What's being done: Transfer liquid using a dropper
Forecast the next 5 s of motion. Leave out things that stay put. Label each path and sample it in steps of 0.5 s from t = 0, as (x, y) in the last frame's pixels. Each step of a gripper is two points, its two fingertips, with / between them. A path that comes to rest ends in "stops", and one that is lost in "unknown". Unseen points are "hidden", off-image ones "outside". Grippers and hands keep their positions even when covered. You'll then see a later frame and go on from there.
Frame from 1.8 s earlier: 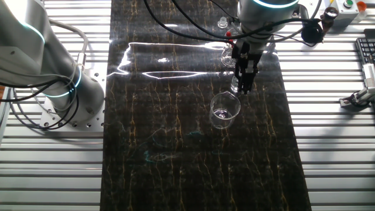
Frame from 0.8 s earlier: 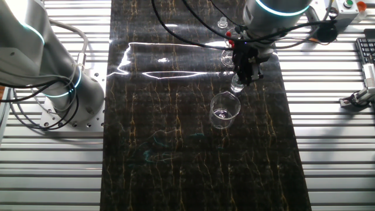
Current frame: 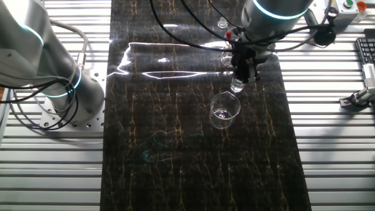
gripper: (236, 77)/(236, 77) (241, 63)/(241, 63) (242, 62)/(242, 62) (243, 63)/(243, 63) (242, 62)/(242, 62) (241, 63)/(241, 63) (242, 63)/(242, 63) (237, 52)/(237, 52) (237, 42)/(239, 47) (230, 38)/(232, 43) (229, 37)/(231, 43)

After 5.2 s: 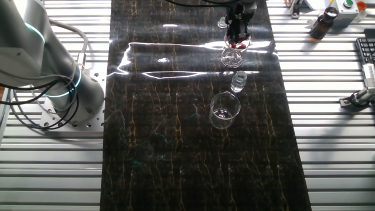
glass dropper with red bulb: (231, 50) (231, 50) (231, 50) (231, 49) (231, 48) (232, 45) (233, 41) (234, 36) (234, 33) (234, 30) (234, 28)
gripper: (229, 38)/(231, 43) (229, 39)/(230, 44) (229, 39)/(230, 45) (229, 42)/(229, 42) (229, 41)/(229, 41) (230, 39)/(230, 39) (231, 37)/(231, 37) (235, 33)/(235, 33) (236, 30)/(236, 31) (234, 29)/(234, 29) (232, 30)/(232, 30)

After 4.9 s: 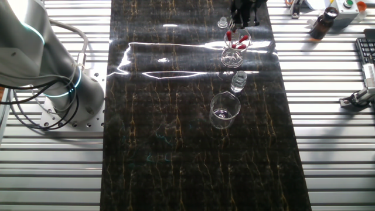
glass dropper with red bulb: (234, 28) (235, 29) (236, 31) (240, 35) (243, 39) (245, 43) (246, 52) (246, 56) (246, 60) (244, 63) (243, 65)
gripper: (232, 29)/(232, 30) (231, 32)/(231, 32) (235, 31)/(235, 32) (239, 34)/(239, 35) (242, 40)/(242, 41) (244, 46)/(244, 46) (244, 53)/(244, 53) (244, 57)/(245, 58) (245, 61)/(245, 62) (243, 64)/(243, 64) (241, 66)/(242, 66)

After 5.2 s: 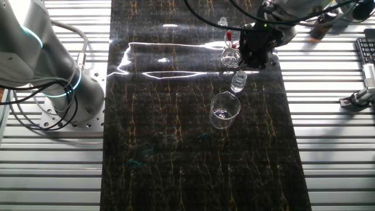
glass dropper with red bulb: (242, 66) (242, 67) (243, 68) (243, 70) (243, 72) (242, 73) (241, 75) (240, 77) stops
gripper: (241, 66)/(242, 67) (242, 69)/(242, 69) (243, 69)/(243, 69) (244, 70)/(244, 71) (243, 72)/(243, 73) (243, 72)/(243, 73) (243, 72)/(243, 73) (243, 72)/(243, 73) (242, 71)/(244, 75) (240, 67)/(246, 78) (240, 68)/(246, 78)

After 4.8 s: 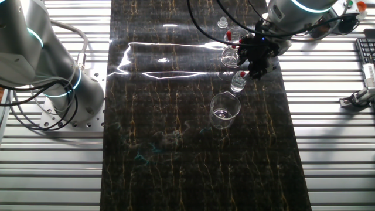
gripper: (240, 67)/(246, 78) (240, 68)/(246, 79) (239, 69)/(246, 79) (240, 71)/(244, 78) (240, 72)/(243, 78) (238, 71)/(244, 80) (235, 71)/(242, 81) (237, 74)/(240, 79) (238, 75)/(239, 77) stops

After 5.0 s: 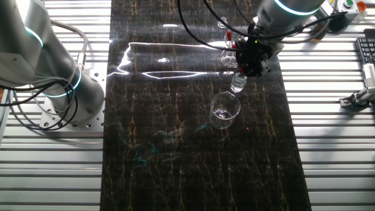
glass dropper with red bulb: (238, 76) (241, 73) (241, 70) (241, 68) (237, 70) (233, 71) stops
gripper: (240, 73)/(241, 75) (243, 71)/(244, 73) (244, 67)/(245, 69) (242, 67)/(243, 69) (238, 68)/(240, 70) (234, 69)/(235, 71) (234, 69)/(236, 71) (234, 69)/(236, 71) (234, 69)/(235, 71) (234, 69)/(235, 71) (233, 75)/(234, 77)

